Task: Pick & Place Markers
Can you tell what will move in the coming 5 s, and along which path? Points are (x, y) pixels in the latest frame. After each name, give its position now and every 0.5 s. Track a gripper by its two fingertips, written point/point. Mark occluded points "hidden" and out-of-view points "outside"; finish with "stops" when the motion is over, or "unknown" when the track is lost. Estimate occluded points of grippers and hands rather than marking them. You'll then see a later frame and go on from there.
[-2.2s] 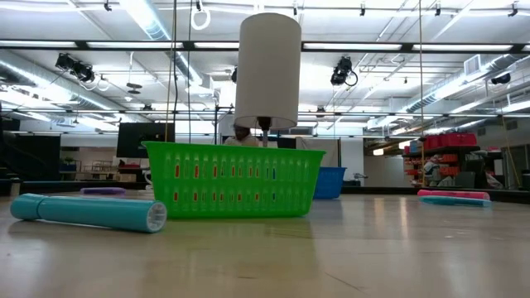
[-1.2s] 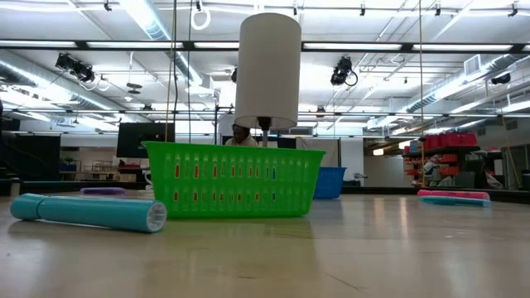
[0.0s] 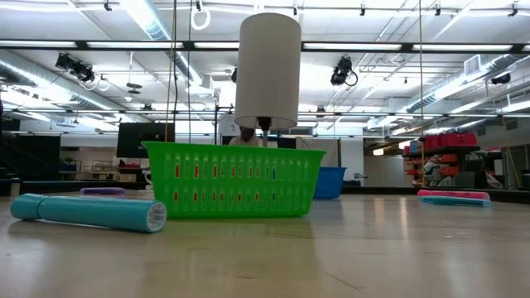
green marker: hidden hidden hidden hidden (405, 47) (426, 80) (341, 92) (308, 111) (299, 125) (297, 140) (296, 147)
robot's right gripper: outside outside outside (381, 27)/(379, 30) (445, 83)/(442, 85) (457, 111)/(453, 112) (361, 115)/(359, 116) (318, 125)/(317, 125) (312, 140)/(311, 139) (315, 161)/(315, 160) (312, 165)/(308, 158)

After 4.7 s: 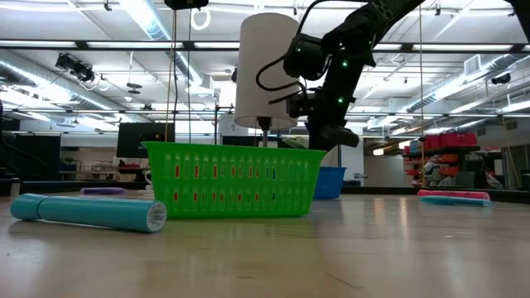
robot's left gripper: outside outside outside (127, 48)/(119, 31) (103, 81)/(90, 74) (126, 96)/(106, 91) (136, 106)/(122, 105) (137, 113)/(124, 110) (130, 137)/(117, 134) (106, 177)/(88, 178) (111, 187)/(94, 188)
robot's right gripper: (311, 162)/(310, 160) (311, 165)/(307, 158) (327, 144)/(324, 139) (351, 66)/(348, 75) (351, 19)/(347, 36) (345, 12)/(340, 29) (345, 14)/(338, 29) (345, 14)/(338, 29) (335, 8)/(329, 23) stops

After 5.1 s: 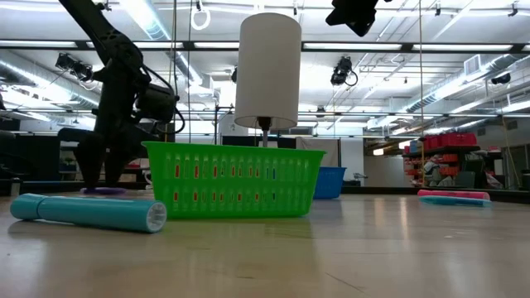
purple marker: (103, 191) (103, 191) (103, 189) (115, 174) (166, 119) (214, 58) (249, 1) hidden hidden hidden hidden
robot's left gripper: (110, 187)/(93, 188) (105, 194)/(88, 195) (100, 195)/(96, 195) (113, 179)/(113, 179) (166, 122)/(166, 121) (208, 73)/(208, 71) outside outside outside outside outside
robot's right gripper: (335, 8)/(329, 23) (329, 2)/(324, 17) (328, 1)/(323, 16) (327, 4)/(322, 18) (327, 4)/(322, 19) outside/(312, 6) outside outside outside outside outside

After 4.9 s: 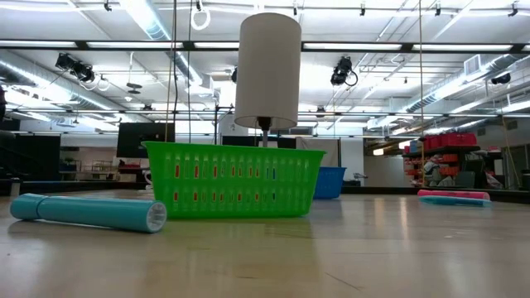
purple marker: hidden hidden hidden (369, 16) (342, 74) (302, 101) (296, 113) (294, 142) hidden hidden hidden
robot's left gripper: outside outside (257, 2)/outside (240, 19)/(242, 3) stops
robot's right gripper: outside outside (337, 6)/(336, 9) (385, 46)/(383, 48) (361, 102)/(360, 103) (316, 121)/(316, 121) (309, 131)/(309, 131) (307, 157)/(307, 156) (309, 170)/(308, 168) (309, 171)/(307, 168) (312, 167)/(310, 164)

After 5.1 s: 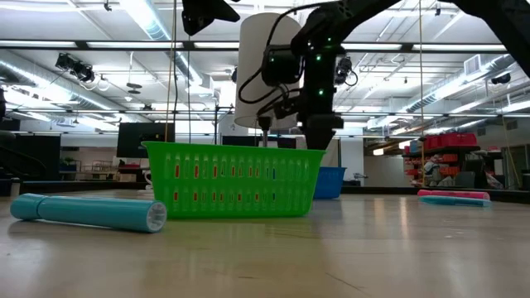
robot's right gripper: (314, 162)/(312, 160) (334, 140)/(333, 140) (352, 128)/(355, 132) (347, 114)/(353, 121) (377, 109)/(383, 114) (431, 126)/(437, 130) (441, 127)/(445, 132) (444, 167)/(448, 171) (456, 206)/(460, 206) (460, 212)/(463, 211) (462, 213)/(465, 212)

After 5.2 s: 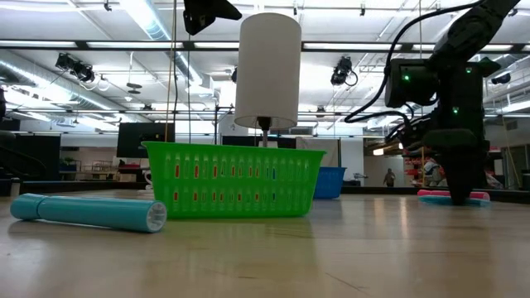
teal marker: (454, 201) (448, 185) (447, 135) (449, 124) (407, 125) (352, 131) (319, 149) hidden hidden hidden hidden
robot's right gripper: (462, 213)/(464, 212) (453, 189)/(453, 189) (455, 136)/(455, 136) (457, 124)/(456, 124) (413, 124)/(413, 125) (356, 127)/(356, 127) (320, 123)/(319, 123) (321, 124)/(321, 124) (321, 122)/(314, 122) (308, 115)/(289, 111) (303, 150)/(282, 144)

